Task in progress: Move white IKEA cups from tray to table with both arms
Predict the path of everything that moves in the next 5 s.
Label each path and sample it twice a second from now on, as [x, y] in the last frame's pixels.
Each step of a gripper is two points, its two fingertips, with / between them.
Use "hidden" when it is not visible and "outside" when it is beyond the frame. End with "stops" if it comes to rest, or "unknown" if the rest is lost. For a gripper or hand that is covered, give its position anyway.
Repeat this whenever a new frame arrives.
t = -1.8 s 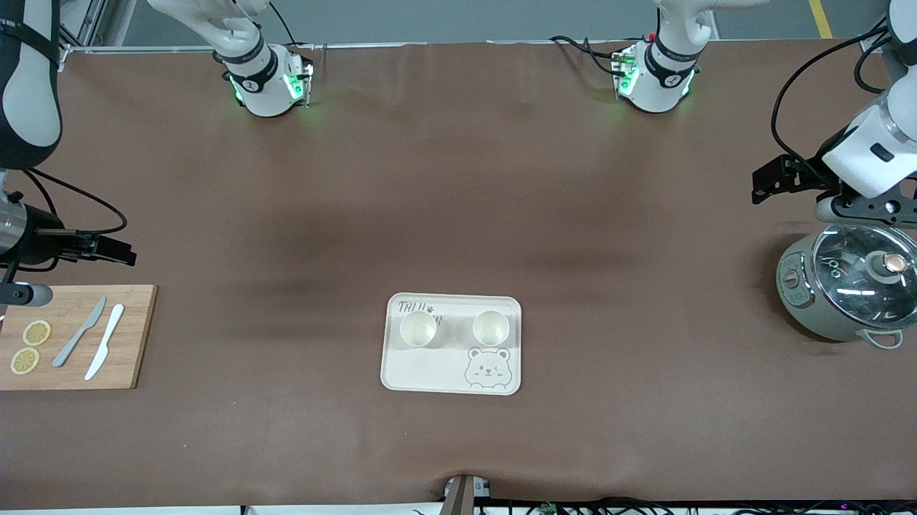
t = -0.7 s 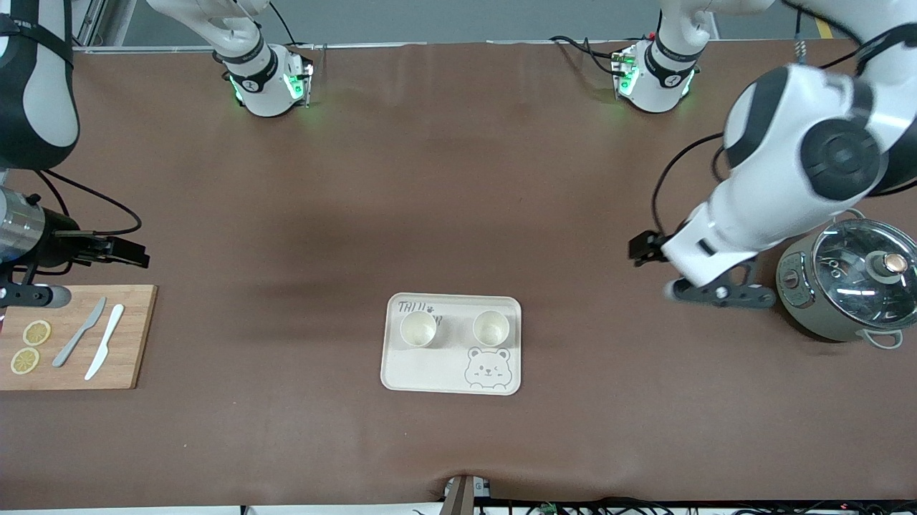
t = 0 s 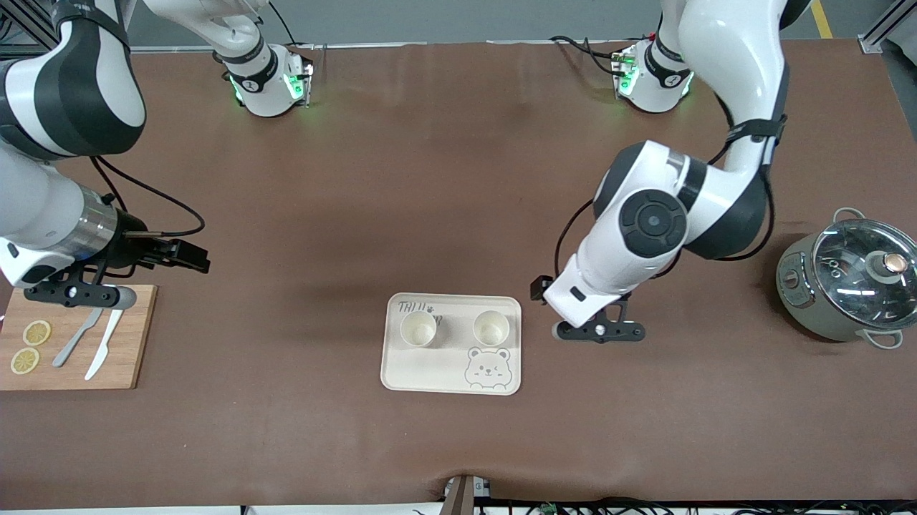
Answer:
white cup: [491, 328] [491, 328] [491, 328] [491, 328] [491, 328] hidden hidden hidden [636, 264] [675, 250] [681, 246]
robot's left gripper: [544, 300]/[593, 301] [511, 320]/[554, 321] [499, 332]/[540, 331] [489, 333]/[530, 331] [488, 335]/[520, 331] [494, 333]/[498, 332] [509, 331]/[511, 331] [563, 303]/[565, 303] [654, 265]/[656, 265] [695, 255]/[696, 255] [693, 248]/[695, 248]
robot's right gripper: [157, 264]/[206, 267] [206, 278]/[251, 285] [258, 289]/[302, 298] [309, 299]/[352, 309] [349, 309]/[389, 320] [366, 317]/[406, 325] [375, 321]/[414, 328] [380, 323]/[418, 330] [384, 325]/[421, 332] [384, 327]/[422, 333] [390, 330]/[414, 334]

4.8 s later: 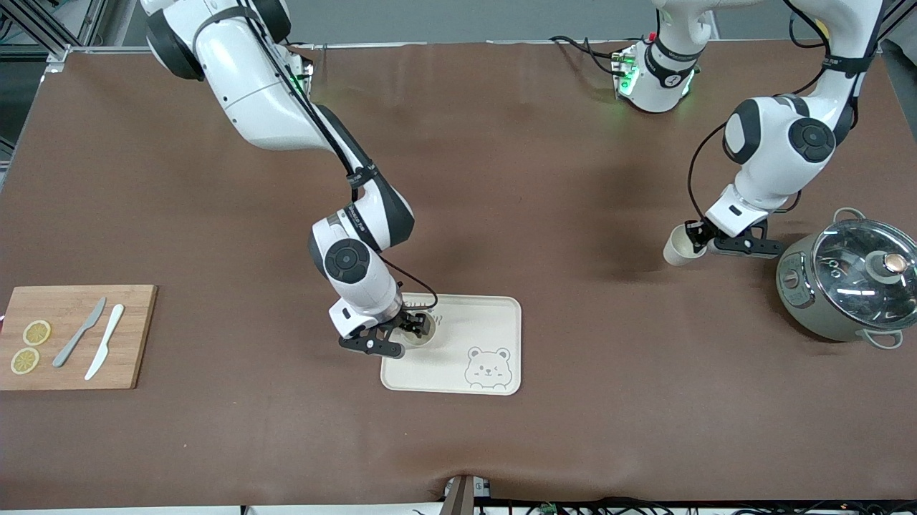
white cup: [418, 329] [416, 330] [413, 331] [400, 330] [344, 320] [289, 310] [229, 306] [219, 316] [226, 323] [232, 329] [233, 332]
white cup: [683, 245] [677, 247] [671, 250] stops
robot's left gripper: [696, 250]/[698, 251] [689, 247]/[690, 248] [678, 254]/[679, 254] [666, 256]/[685, 258] [663, 249]/[702, 252] [678, 241]/[720, 246] [711, 251]/[757, 253] [713, 245]/[763, 247] [738, 226]/[794, 229] [746, 203]/[806, 207] [749, 199]/[809, 202]
robot's right gripper: [385, 328]/[419, 333] [399, 332]/[404, 333] [400, 333]/[402, 333] [398, 334]/[399, 335] [356, 324]/[357, 324] [282, 314]/[284, 314] [215, 310]/[217, 310] [204, 323]/[206, 323] [218, 333]/[220, 332] [221, 336]/[223, 335] [223, 337]/[228, 336]

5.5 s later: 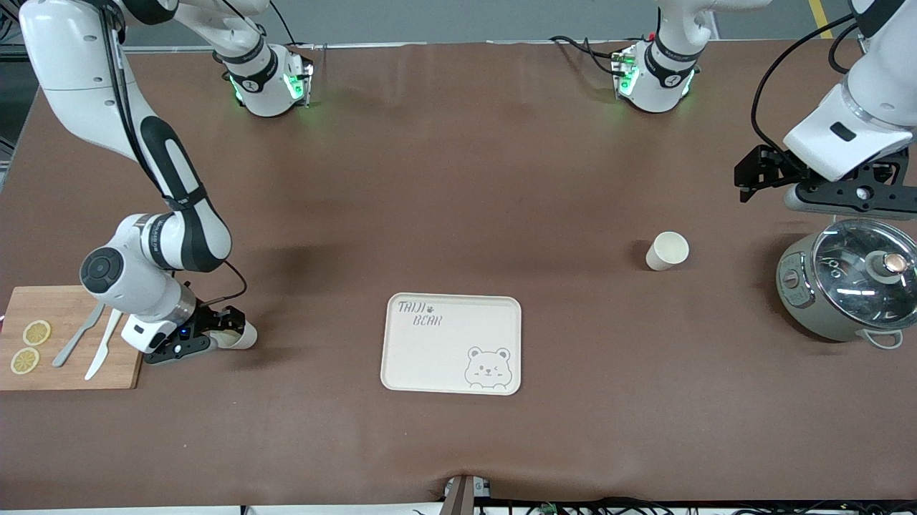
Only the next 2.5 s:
robot's right gripper: [207, 340]/[240, 331] [200, 341]/[238, 330] [163, 328]/[205, 316] [120, 288]/[167, 275] [113, 262]/[165, 254] [81, 260]/[138, 258]

